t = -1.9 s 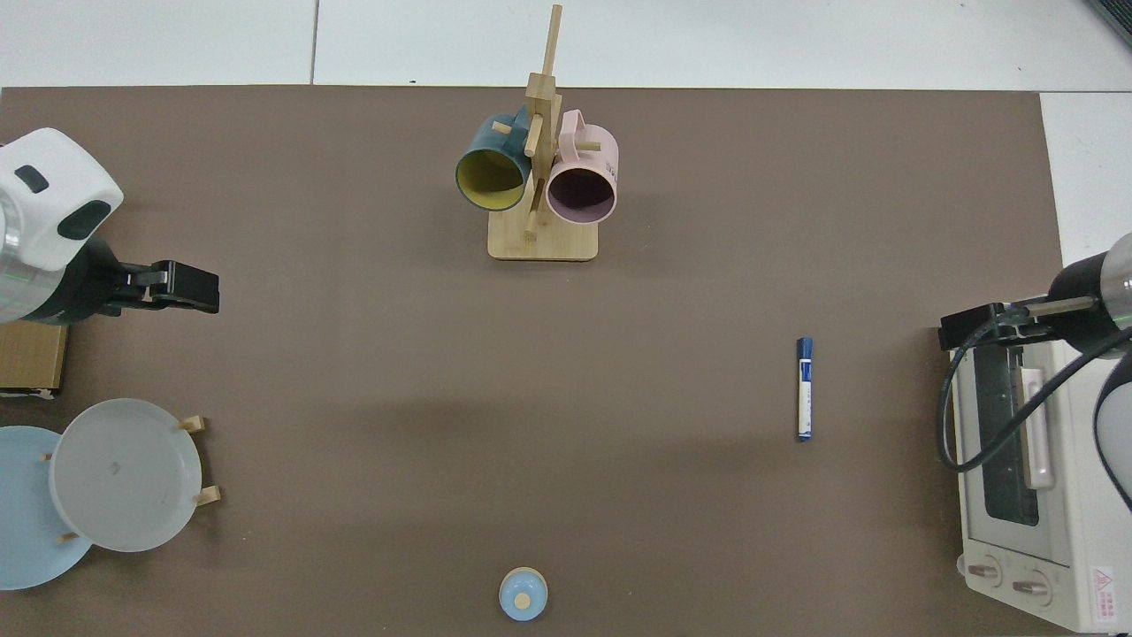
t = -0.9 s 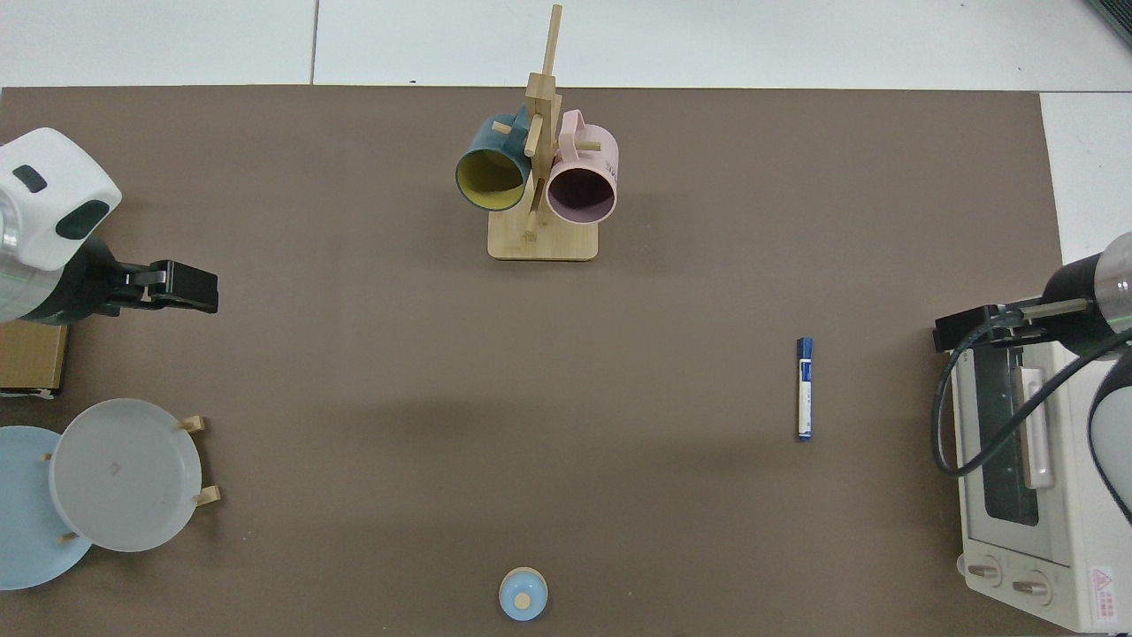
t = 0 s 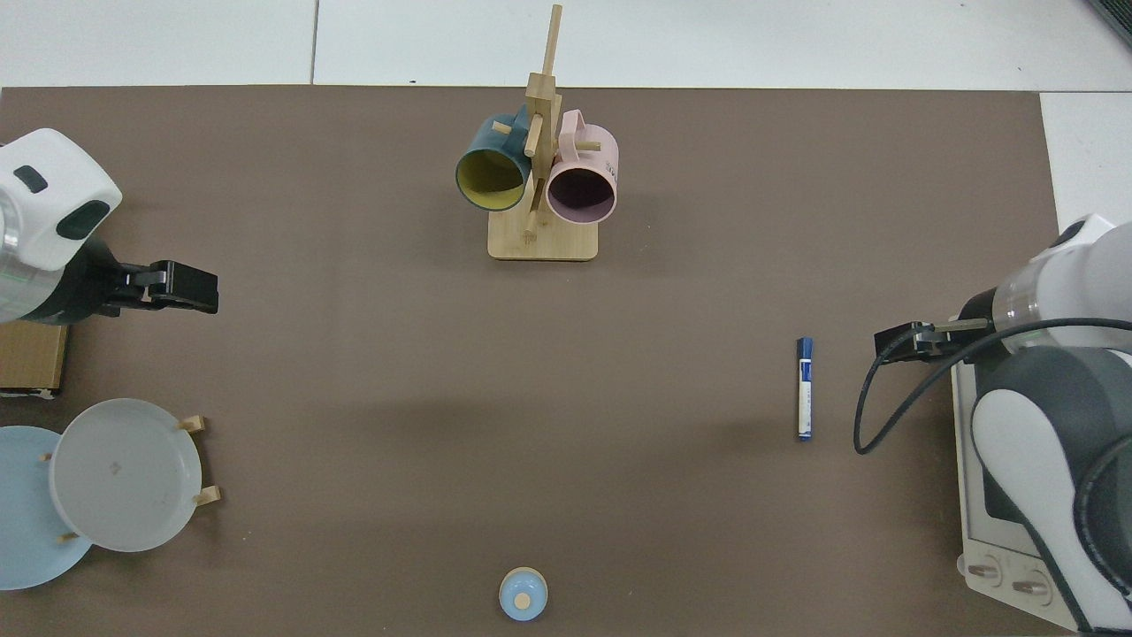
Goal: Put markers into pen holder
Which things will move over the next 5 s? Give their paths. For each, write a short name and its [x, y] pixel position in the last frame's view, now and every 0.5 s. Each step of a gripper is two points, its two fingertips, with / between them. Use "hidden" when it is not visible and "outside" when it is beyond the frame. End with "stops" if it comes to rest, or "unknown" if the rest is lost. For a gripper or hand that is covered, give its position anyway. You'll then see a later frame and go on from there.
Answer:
blue and white marker: [805, 389] [805, 389] [805, 389] [805, 389] [805, 389] [805, 389] [809, 389] [773, 396] [665, 398] [536, 334] [470, 290]
robot's left gripper: [211, 303]/[117, 307] [210, 303]/[117, 308] [211, 304]/[118, 308] [216, 303]/[123, 306] [216, 303]/[123, 306] [216, 303]/[123, 306] [216, 303]/[123, 306] [223, 307]/[131, 311] [259, 334]/[181, 300] [296, 364]/[253, 290] [356, 418]/[312, 328]
robot's right gripper: [951, 360]/[872, 360] [879, 402]/[810, 399] [861, 414]/[796, 412] [848, 384]/[786, 380] [842, 372]/[781, 368] [842, 372]/[783, 368] [818, 372]/[802, 371] [783, 380]/[772, 377] [649, 382]/[639, 373] [551, 342]/[544, 329] [489, 280]/[486, 265]

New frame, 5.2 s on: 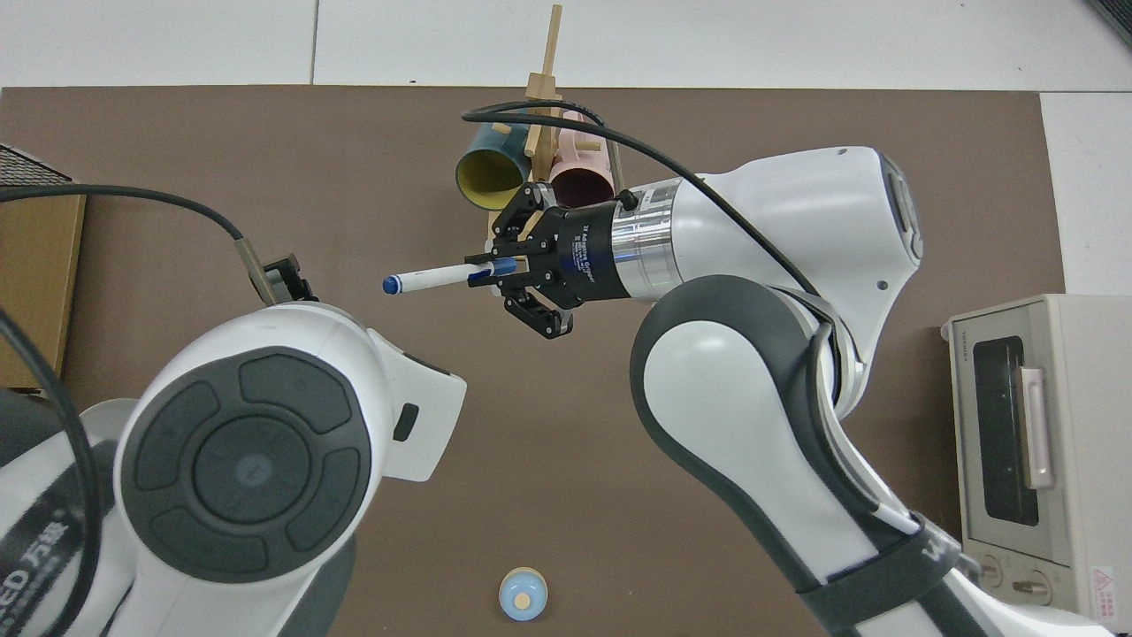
blue and white marker: [451, 276] [448, 276] [436, 280] [433, 279] [423, 279] [358, 281] [197, 275] hidden hidden hidden hidden
robot's left gripper: [346, 393]/[303, 300] [384, 355]/[351, 262] [400, 336]/[370, 242] [408, 303]/[397, 268] [406, 294]/[401, 277] [319, 303]/[312, 286] [156, 294]/[147, 278] outside outside outside outside
robot's right gripper: [475, 280]/[472, 264] [471, 282]/[468, 266] [455, 287]/[452, 272] [455, 287]/[453, 271] [456, 287]/[452, 267] [488, 350]/[457, 275] [628, 400]/[561, 358] [745, 359]/[666, 342] [886, 293]/[801, 304] [927, 258]/[839, 276] [1017, 293]/[921, 295]

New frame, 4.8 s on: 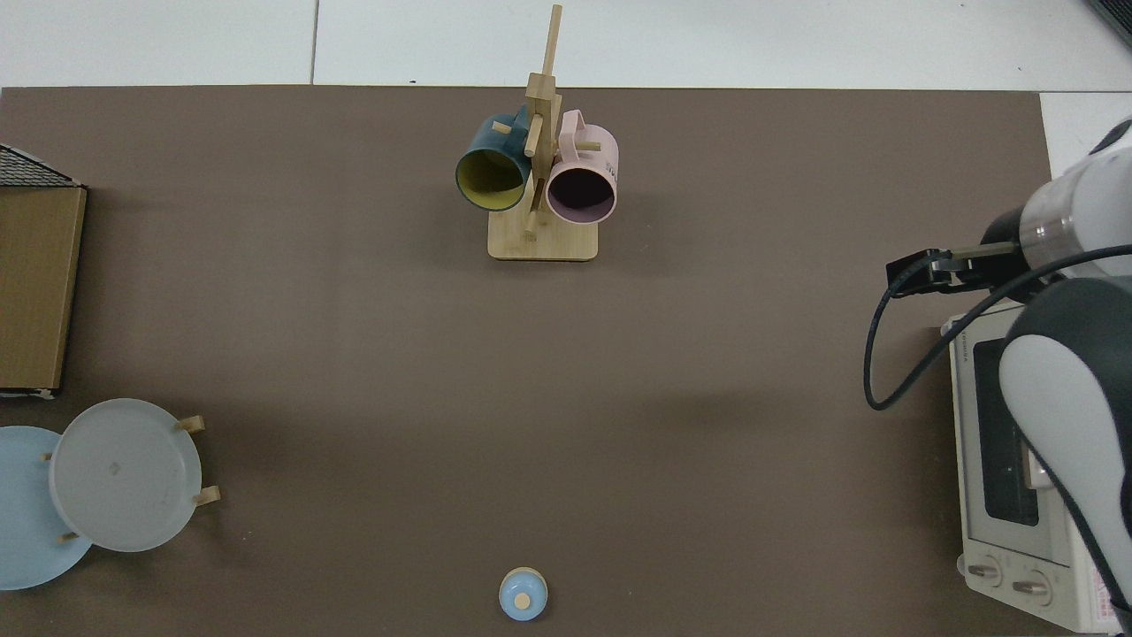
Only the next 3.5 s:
robot's left gripper: outside outside outside outside [174, 304]/[103, 258] [205, 303]/[119, 273] [175, 320]/[78, 307] [170, 307]/[75, 298]
robot's right gripper: [984, 281]/[891, 286] [1019, 295]/[924, 296] [1021, 296]/[925, 296] [1021, 296]/[926, 296] [1017, 296]/[921, 296] [1010, 296]/[914, 297] [1018, 296]/[923, 296] [1041, 297]/[946, 293]

